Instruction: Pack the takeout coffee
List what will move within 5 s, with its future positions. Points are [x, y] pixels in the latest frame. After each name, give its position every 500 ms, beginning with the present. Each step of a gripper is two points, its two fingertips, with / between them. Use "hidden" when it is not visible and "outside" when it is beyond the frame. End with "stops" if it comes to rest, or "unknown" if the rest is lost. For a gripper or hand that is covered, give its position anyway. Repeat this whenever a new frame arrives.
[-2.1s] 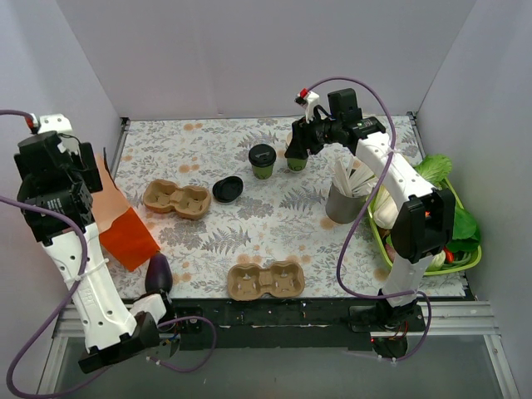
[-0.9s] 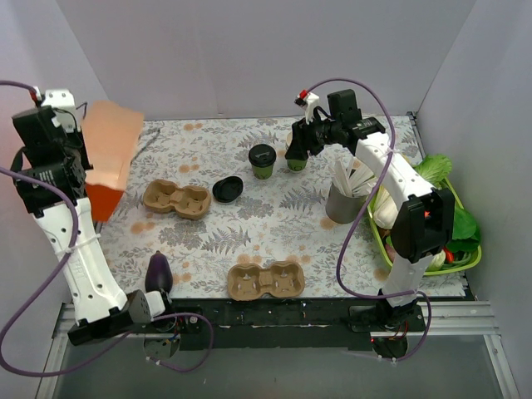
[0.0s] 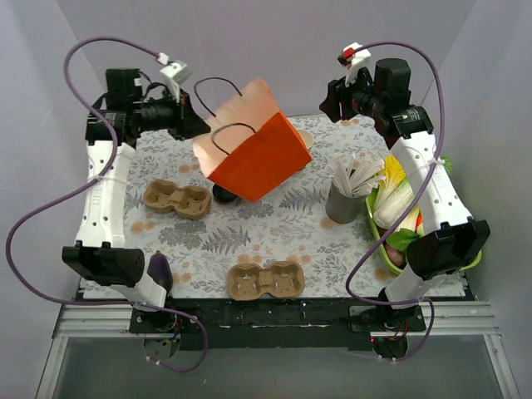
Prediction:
orange paper bag: [253, 143] [279, 173] [280, 189] [284, 200] [287, 204] [285, 204] [283, 204] [281, 201] [281, 194] [279, 189] [278, 186]
robot's left gripper: [211, 127]/[212, 128] [243, 170]/[243, 171] [246, 172]/[247, 173] [252, 182]/[252, 183] [251, 181]/[252, 182] [251, 177]/[252, 178] [249, 172]/[250, 174] [233, 158]/[249, 181] [213, 200]/[225, 230] [244, 256]/[244, 276] [258, 264]/[260, 282]
robot's right gripper: [321, 105]/[335, 97] [326, 122]/[338, 111] [319, 133]/[328, 122] [311, 146]/[316, 129] [287, 168]/[286, 151] [288, 169]/[287, 158] [286, 173]/[285, 168] [286, 171]/[286, 171] [297, 163]/[297, 163] [298, 158]/[298, 158] [299, 158]/[299, 158]

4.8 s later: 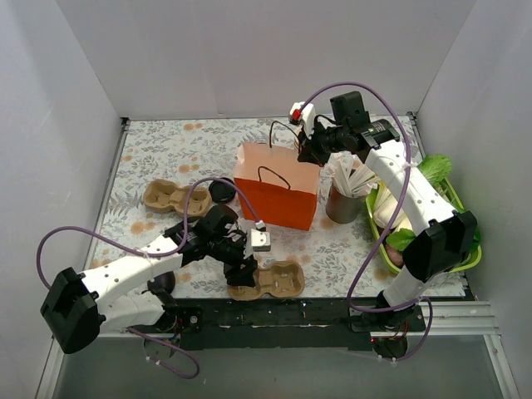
orange paper bag: [278, 186] [278, 185] [278, 185] [280, 185] [278, 185] [278, 185] [276, 187] [271, 197] [269, 198] stops
brown cardboard cup carrier: [266, 280] [266, 280] [266, 280] [266, 280] [267, 279] [261, 278] [251, 221] [246, 166] [255, 138] [265, 158] [265, 182]
robot's left gripper: [255, 267]/[255, 284] [261, 265]/[262, 283] [263, 269]/[264, 284] [264, 272]/[264, 285] [265, 273]/[265, 286] [261, 274]/[261, 284] [248, 218]/[249, 231] [202, 121]/[212, 134] [245, 136]/[253, 146] [255, 158]/[262, 169] [253, 182]/[257, 194]
robot's right gripper: [299, 158]/[299, 158] [300, 157]/[300, 157] [300, 158]/[300, 158] [299, 159]/[299, 159] [299, 159]/[299, 159] [299, 160]/[299, 160] [298, 166]/[298, 166] [290, 169]/[290, 169] [286, 171]/[286, 171] [282, 162]/[282, 162] [282, 166]/[282, 166]

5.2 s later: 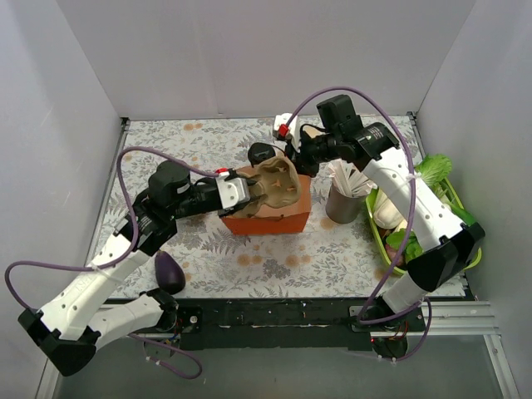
orange paper bag: [268, 200] [266, 212] [264, 212] [261, 216] [259, 218] [258, 224] [258, 230] stops
brown cardboard cup carrier: [264, 188] [267, 199] [266, 208] [264, 208] [261, 210] [261, 215] [261, 220] [261, 225] hidden hidden hidden
robot's left gripper: [257, 184]/[260, 196] [264, 193]/[266, 205] [263, 205]/[263, 217] [262, 200]/[263, 212] [257, 208]/[256, 218] [260, 210]/[259, 221] [261, 216]/[258, 225] [259, 224]/[256, 233] [262, 226]/[258, 235] [261, 230]/[258, 239] [261, 234]/[257, 242]
robot's right gripper: [283, 170]/[283, 170] [282, 177]/[282, 177] [284, 179]/[284, 179] [279, 182]/[279, 182] [280, 184]/[280, 184] [279, 192]/[279, 192] [282, 199]/[282, 199] stops

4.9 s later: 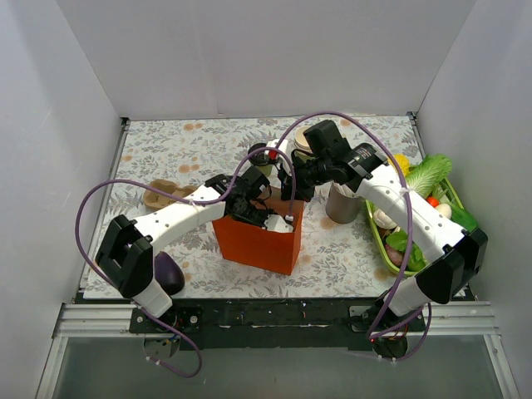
orange paper bag: [259, 229] [260, 229] [261, 230] [264, 229] [268, 221] [268, 226] [268, 239] [264, 239] [259, 225] [260, 219] [260, 218]
robot's left gripper: [261, 234]/[257, 242] [261, 234]/[257, 244] [267, 226]/[259, 247] [274, 199]/[274, 228] [219, 131]/[246, 162] [199, 138]/[231, 159] [200, 152]/[232, 170] [205, 161]/[235, 179] [190, 132]/[224, 147] [228, 150]/[248, 173] [245, 174]/[254, 190]
robot's right gripper: [281, 197]/[281, 197] [282, 197]/[282, 197] [281, 194]/[281, 194] [283, 190]/[283, 190] [285, 183]/[285, 183] [279, 215]/[279, 215] [284, 229]/[284, 229] [283, 234]/[283, 234] [273, 203]/[271, 187] [290, 179]/[295, 150] [291, 221]/[284, 199]

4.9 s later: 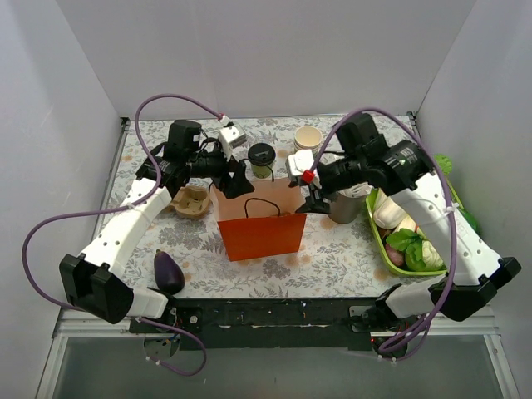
orange paper bag: [260, 219] [258, 210] [256, 203] [239, 226] stops
brown cardboard cup carrier: [263, 230] hidden hidden hidden hidden [244, 244] [244, 244] hidden hidden hidden hidden
robot's left gripper: [243, 170]/[255, 188] [252, 189]/[253, 191] [253, 162]/[254, 164] [240, 156]/[257, 175] [218, 141]/[237, 165] [221, 175]/[233, 197] [213, 148]/[231, 175] [211, 139]/[232, 164] [212, 141]/[232, 164] [210, 144]/[231, 167] [210, 145]/[231, 168]
robot's right gripper: [294, 211]/[289, 186] [278, 219]/[278, 219] [273, 191]/[273, 191] [272, 206]/[270, 176] [278, 164]/[286, 135] [273, 148]/[281, 134] [262, 147]/[269, 136] [258, 154]/[268, 137] [257, 156]/[268, 139] stops

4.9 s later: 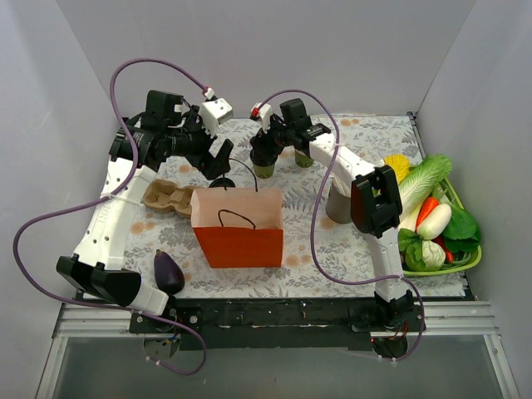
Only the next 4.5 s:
green coffee cup with black lid: [263, 161] [264, 161] [265, 161] [265, 161] [266, 162] [272, 167] [294, 177] [310, 216] [320, 237] [322, 241]
robot's left gripper: [210, 145]/[231, 168] [210, 146]/[231, 169] [210, 148]/[231, 170] [210, 149]/[230, 172] [210, 151]/[230, 174] [211, 151]/[231, 174] [207, 132]/[231, 154] [211, 131]/[234, 152] [211, 136]/[235, 158] [210, 141]/[234, 163]
robot's right gripper: [254, 158]/[266, 140] [256, 158]/[268, 141] [258, 157]/[271, 141] [259, 157]/[271, 142] [259, 159]/[272, 143] [264, 160]/[276, 145] [289, 176]/[299, 157] [311, 231]/[316, 209] [317, 243]/[317, 218] [325, 242]/[319, 216]

